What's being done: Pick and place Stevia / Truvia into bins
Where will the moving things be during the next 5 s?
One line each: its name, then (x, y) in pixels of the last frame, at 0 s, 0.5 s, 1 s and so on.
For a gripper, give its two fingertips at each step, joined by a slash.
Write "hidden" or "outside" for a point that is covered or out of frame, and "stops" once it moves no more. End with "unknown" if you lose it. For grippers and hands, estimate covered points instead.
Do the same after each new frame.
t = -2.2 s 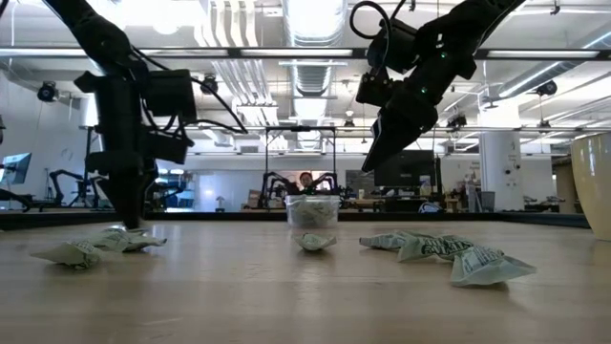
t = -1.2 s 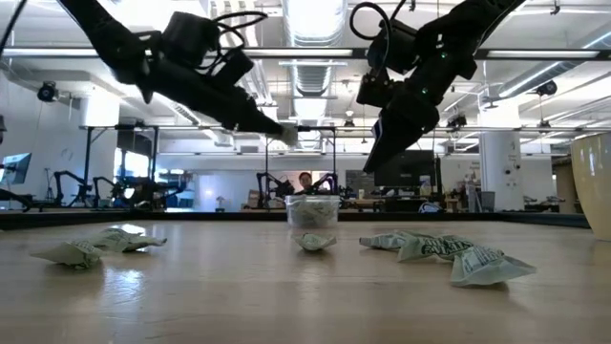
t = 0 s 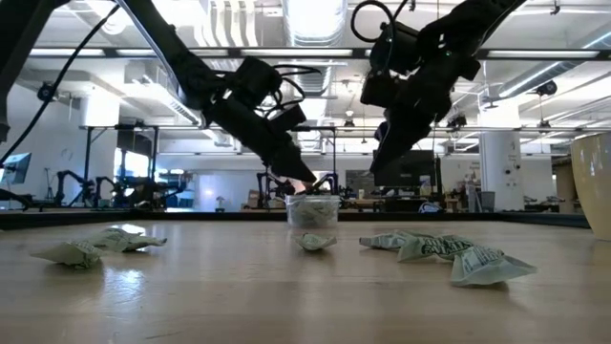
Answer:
green sweetener packet: (384, 242) (384, 242) (384, 242) (384, 242) (384, 241) (379, 236) (354, 214) (330, 191) (311, 175) (312, 186) (313, 196)
robot's left gripper: (311, 176)/(314, 181) (266, 174)/(265, 178) (221, 178)/(215, 180) (218, 172)/(212, 175) stops
robot's right gripper: (377, 166)/(373, 170) (385, 152)/(373, 160) (405, 123)/(384, 132) (406, 193)/(387, 197) (395, 208)/(381, 209) (402, 244)/(383, 244) (399, 245)/(386, 245) (374, 230)/(371, 229) (315, 166)/(315, 165) (312, 171)/(313, 171) (314, 187)/(316, 186)

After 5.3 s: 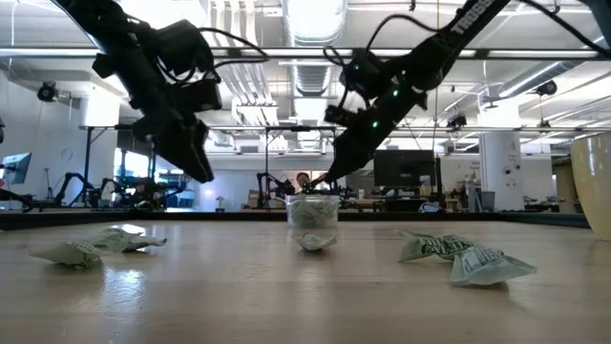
green sweetener packet: hidden hidden hidden hidden hidden hidden (113, 189) (162, 186) (244, 180) (311, 178) (315, 188)
robot's left gripper: (210, 179)/(204, 181) (115, 201)/(109, 199) (18, 198)/outside (3, 203)/outside outside outside outside (250, 127)/(250, 127) (304, 152)/(304, 152) (308, 185)/(308, 185) (312, 185)/(312, 187)
robot's right gripper: (327, 181)/(330, 178) (354, 155)/(351, 158) (356, 156)/(353, 159) (356, 157)/(354, 159) (356, 157)/(354, 159) (356, 157)/(354, 159) (356, 157)/(354, 159) (356, 157)/(354, 160) (361, 160)/(359, 162) stops

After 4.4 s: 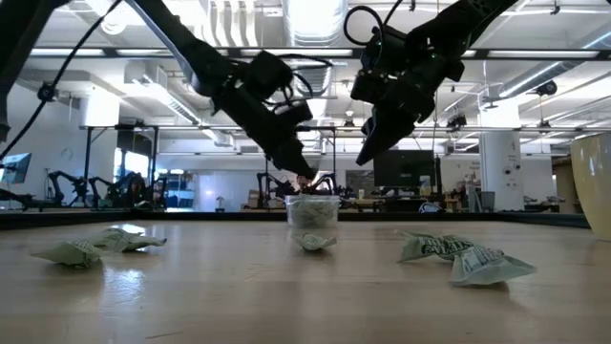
green sweetener packet: (310, 176) (315, 184) (313, 201) stops
green sweetener packet: (433, 247) (433, 247) (433, 247) (433, 247) (433, 247) (433, 247) (434, 247) (437, 248) (440, 249) (442, 249) (383, 219)
robot's left gripper: (311, 178)/(311, 178) (313, 184)/(313, 185) (295, 170)/(295, 174) (244, 161)/(236, 160) (222, 146)/(215, 148) (219, 140)/(212, 142) (219, 144)/(212, 146) stops
robot's right gripper: (361, 161)/(359, 163) (362, 162)/(360, 163) (365, 155)/(362, 158) (361, 152)/(354, 156) (377, 139)/(366, 146) (424, 182)/(411, 188) (428, 234)/(417, 237) (431, 237)/(418, 241) (438, 251)/(418, 255) (426, 250)/(425, 250) (315, 176)/(315, 176)

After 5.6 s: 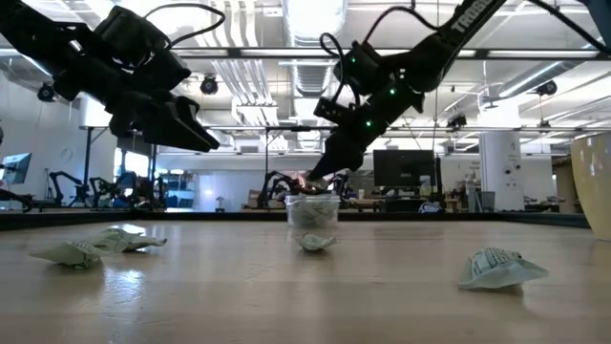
green sweetener packet: (312, 183) (311, 200) stops
green sweetener packet: (110, 240) (110, 240) (110, 240) (110, 240) (110, 240) (110, 240) (111, 240) (123, 234) (168, 205) (267, 139) (314, 156)
robot's left gripper: (218, 146)/(210, 149) (219, 144)/(212, 146) (219, 145)/(211, 147) (217, 156)/(210, 159) (207, 177)/(197, 172) (151, 205)/(127, 195) (133, 233)/(107, 227) (124, 237)/(115, 236) (181, 209)/(180, 209) (268, 124)/(268, 125) (310, 155)/(310, 155)
robot's right gripper: (312, 176)/(312, 176) (310, 199)/(310, 199) (308, 202)/(309, 201) (322, 168)/(324, 167) (368, 162)/(363, 166) (385, 171)/(380, 175) (382, 171)/(378, 174) (380, 170)/(377, 173) stops

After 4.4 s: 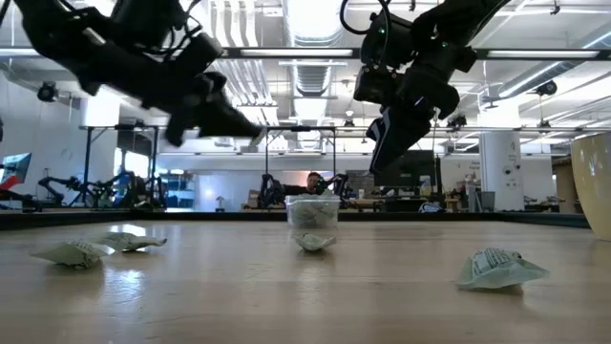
green sweetener packet: (258, 136) (305, 152) (313, 186) (310, 199) stops
robot's left gripper: (258, 134)/(258, 134) (302, 147)/(302, 147) (311, 189)/(311, 189) (305, 192)/(305, 194) (290, 185)/(293, 192) (238, 184)/(233, 185) (211, 179)/(203, 181) (207, 158)/(200, 158) stops
robot's right gripper: (377, 169)/(373, 171) (376, 169)/(373, 171) (378, 171)/(375, 173) (379, 171)/(376, 173) (380, 173)/(377, 175) (365, 150)/(358, 155) (356, 108)/(340, 115) (331, 185)/(316, 189) (325, 213)/(310, 214) (315, 244)/(303, 243) (313, 223)/(308, 223)

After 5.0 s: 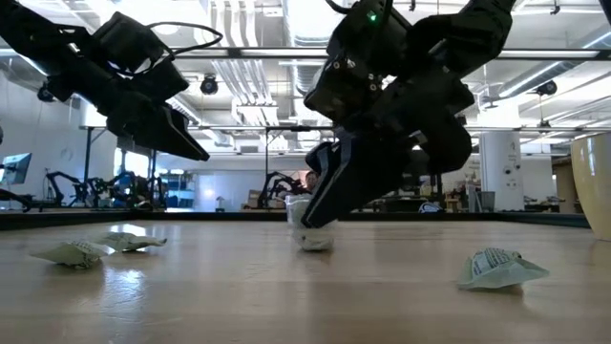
green sweetener packet: (314, 242) (314, 242) (311, 243) (319, 237) (300, 200) (287, 172) (302, 183) (316, 193) (319, 196) stops
robot's left gripper: (207, 158)/(200, 157) (207, 158)/(200, 157) (207, 158)/(200, 157) (207, 165)/(199, 165) (207, 167)/(200, 167) (207, 166)/(200, 167) (207, 166)/(200, 166) (208, 166)/(201, 166) (206, 167)/(199, 166) (189, 177)/(177, 169) (151, 180)/(124, 169)
robot's right gripper: (313, 223)/(308, 223) (320, 233)/(314, 233) (323, 241)/(313, 241) (319, 242)/(318, 242) (300, 218)/(299, 217) (288, 162)/(288, 162) (315, 182)/(315, 182) (320, 190)/(322, 189) (329, 172)/(332, 171) (361, 176)/(355, 178) (395, 201)/(387, 202)

